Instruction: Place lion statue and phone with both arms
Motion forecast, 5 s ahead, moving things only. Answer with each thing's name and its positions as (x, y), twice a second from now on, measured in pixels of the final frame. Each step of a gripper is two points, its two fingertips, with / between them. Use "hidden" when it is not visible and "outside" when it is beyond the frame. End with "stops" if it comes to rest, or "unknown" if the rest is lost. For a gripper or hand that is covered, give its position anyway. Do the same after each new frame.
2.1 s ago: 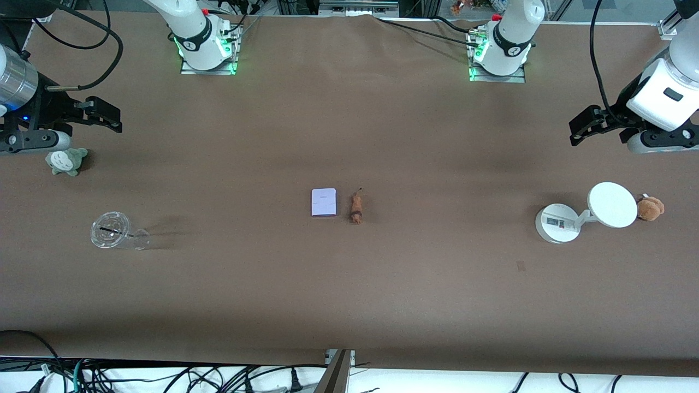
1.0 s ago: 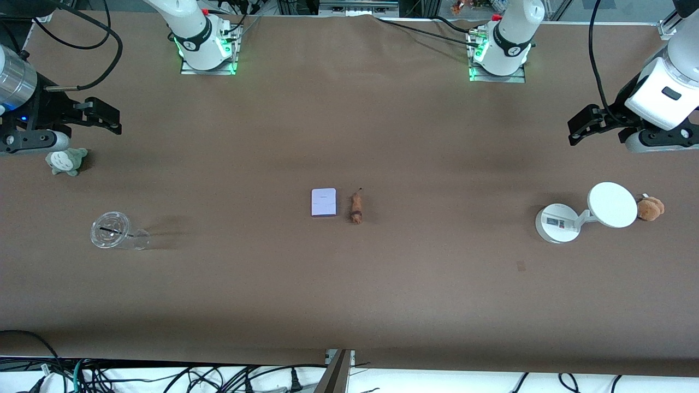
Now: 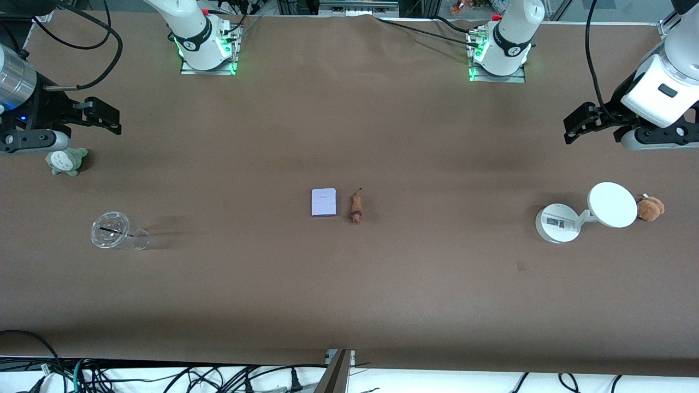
robot's left gripper: (567, 139)/(613, 138) (565, 139)/(611, 137) (565, 138)/(610, 137) (569, 137)/(614, 134) (570, 136)/(615, 134) (569, 136)/(614, 134) (573, 137)/(618, 134) (572, 137)/(617, 134) (555, 139)/(599, 137) (533, 132)/(575, 132) (507, 150)/(544, 149)
robot's right gripper: (72, 134)/(118, 131) (72, 134)/(117, 131) (71, 134)/(117, 131) (70, 134)/(116, 131) (70, 135)/(116, 132) (71, 136)/(116, 133) (73, 136)/(118, 132) (73, 136)/(119, 132) (73, 136)/(118, 132) (73, 141)/(119, 138) (80, 147)/(125, 143)

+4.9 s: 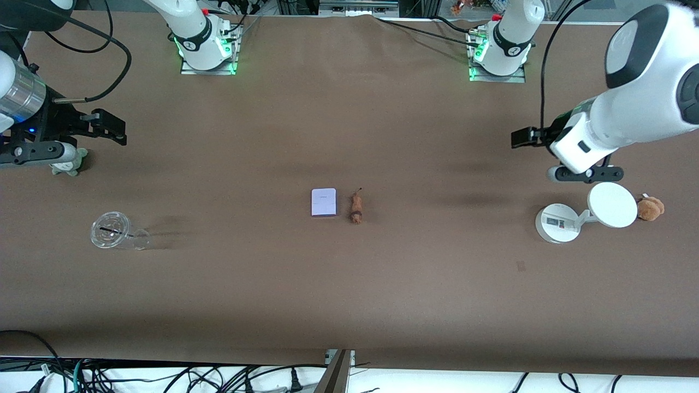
robot's left gripper: (514, 143)/(552, 143) (447, 173)/(480, 169) (355, 186)/(385, 178) (340, 203)/(368, 195) (335, 207)/(363, 201) (340, 209)/(359, 204) (346, 210)/(357, 208) (356, 221)/(366, 219) (408, 236)/(420, 236) (467, 228)/(479, 228) (505, 227)/(516, 228)
robot's right gripper: (77, 145)/(123, 141) (96, 162)/(139, 158) (102, 165)/(143, 161) (110, 172)/(150, 169) (122, 175)/(162, 170) (151, 183)/(189, 178) (190, 189)/(227, 186) (230, 195)/(265, 193) (262, 197)/(295, 196) (287, 199)/(318, 200) (305, 203)/(333, 205)

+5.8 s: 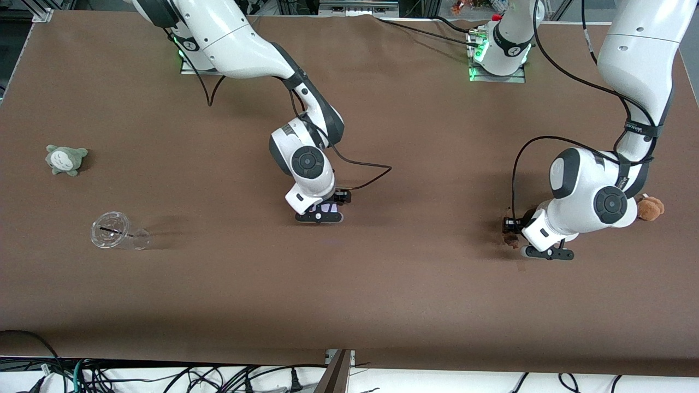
lavender folded phone: (323, 202) (323, 202) (323, 202) (323, 202) (318, 206) (278, 231) (215, 241) (190, 241) (185, 240) stops
robot's left gripper: (505, 230)/(515, 231) (511, 231)/(522, 232) (512, 232)/(523, 234) (509, 232)/(535, 235) (528, 216)/(562, 220) (564, 162)/(606, 163) (574, 136)/(617, 136) (572, 143)/(614, 144) (565, 150)/(606, 151) (551, 158)/(591, 161) (547, 158)/(587, 161)
robot's right gripper: (312, 202)/(340, 202) (312, 202)/(340, 203) (311, 203)/(339, 203) (310, 202)/(338, 203) (312, 205)/(336, 205) (261, 230)/(287, 232) (198, 241)/(224, 242) (175, 240)/(201, 241) (170, 241)/(196, 241) (164, 248)/(195, 247) (141, 231)/(176, 230)

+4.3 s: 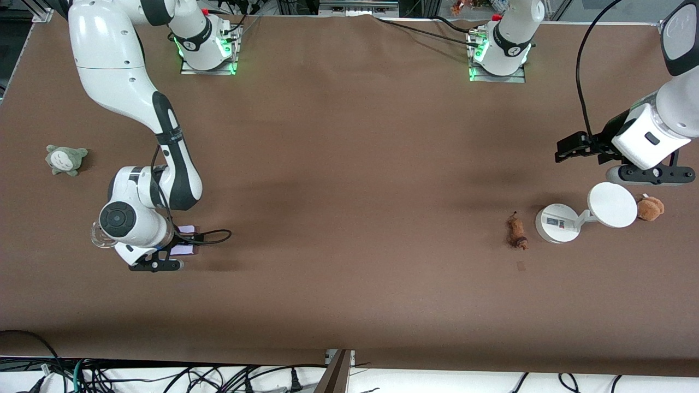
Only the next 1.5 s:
robot's left gripper: (557, 158)/(597, 160) (548, 158)/(588, 161) (539, 156)/(579, 160) (536, 155)/(576, 160)
robot's right gripper: (166, 242)/(195, 243) (151, 242)/(185, 241) (117, 202)/(156, 200) (93, 156)/(136, 152)

